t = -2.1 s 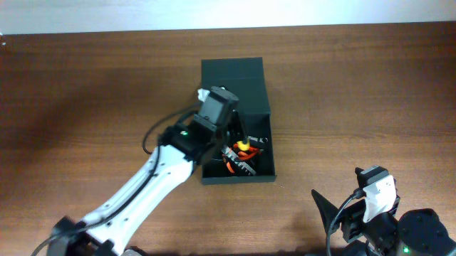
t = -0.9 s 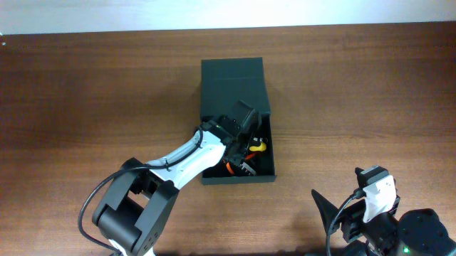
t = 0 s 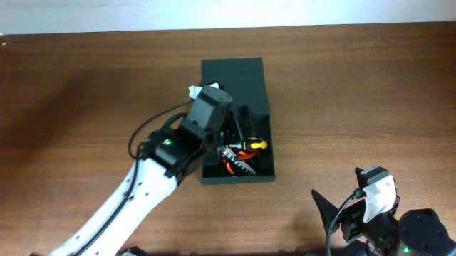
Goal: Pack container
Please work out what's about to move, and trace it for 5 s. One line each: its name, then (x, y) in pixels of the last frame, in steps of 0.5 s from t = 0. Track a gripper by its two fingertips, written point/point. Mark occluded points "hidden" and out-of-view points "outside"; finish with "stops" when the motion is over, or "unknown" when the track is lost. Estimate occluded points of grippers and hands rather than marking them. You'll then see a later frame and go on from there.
dark green box with hinged lid: (237, 122) (237, 122) (237, 122) (237, 122) (237, 122) (237, 122) (237, 122) (237, 122) (237, 121) (236, 111) (235, 100)
robot's left gripper: (215, 127)/(250, 118) (199, 147)/(236, 143) (188, 157)/(226, 153) (177, 120)/(200, 109) (170, 104)/(170, 104) (184, 118)/(184, 118) (193, 115)/(193, 115) (205, 110)/(205, 110) (209, 109)/(209, 109) (211, 98)/(211, 98) (210, 90)/(210, 90)
robot's right gripper: (314, 191)/(352, 171) (314, 191)/(352, 171) (312, 182)/(352, 161) (283, 119)/(320, 106) (307, 85)/(307, 85) (292, 104)/(292, 104) (282, 101)/(282, 101) (269, 109)/(269, 109) (267, 101)/(267, 101) (263, 92)/(263, 92) (263, 86)/(263, 86)

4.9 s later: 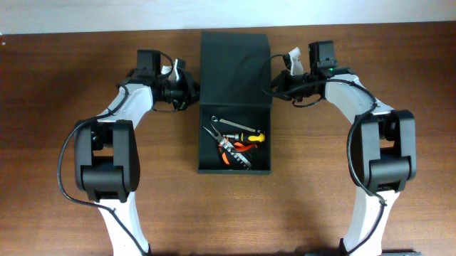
dark green box with hinged lid: (235, 103) (236, 92) (235, 95) (234, 115) (234, 137) (234, 141) stops
robot's left gripper: (211, 91)/(211, 91) (208, 89)/(208, 89) (207, 89)/(207, 89) (205, 94)/(205, 94) (200, 99)/(200, 99) (180, 103)/(203, 97) (173, 112)/(201, 105) (146, 108)/(183, 111) (141, 160)/(180, 168) (144, 190)/(182, 201) (144, 190)/(181, 200)
robot's right gripper: (263, 89)/(263, 89) (263, 84)/(263, 84) (264, 77)/(264, 77) (266, 91)/(266, 91) (276, 102)/(276, 102) (280, 111)/(296, 108) (277, 120)/(304, 118) (304, 146)/(336, 125) (323, 216)/(361, 188) (327, 232)/(366, 203) (327, 232)/(366, 203)

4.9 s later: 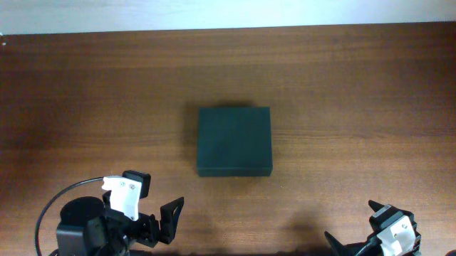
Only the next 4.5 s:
robot's left gripper: (144, 190)/(181, 200) (130, 173)/(170, 179) (126, 175)/(165, 178) (132, 185)/(168, 187) stops
robot's right gripper: (327, 232)/(366, 203) (327, 232)/(366, 203) (327, 232)/(366, 203) (327, 232)/(366, 203) (327, 232)/(366, 203) (327, 229)/(367, 200) (312, 201)/(347, 180) (307, 194)/(340, 178) (304, 197)/(336, 182) (304, 198)/(336, 183)

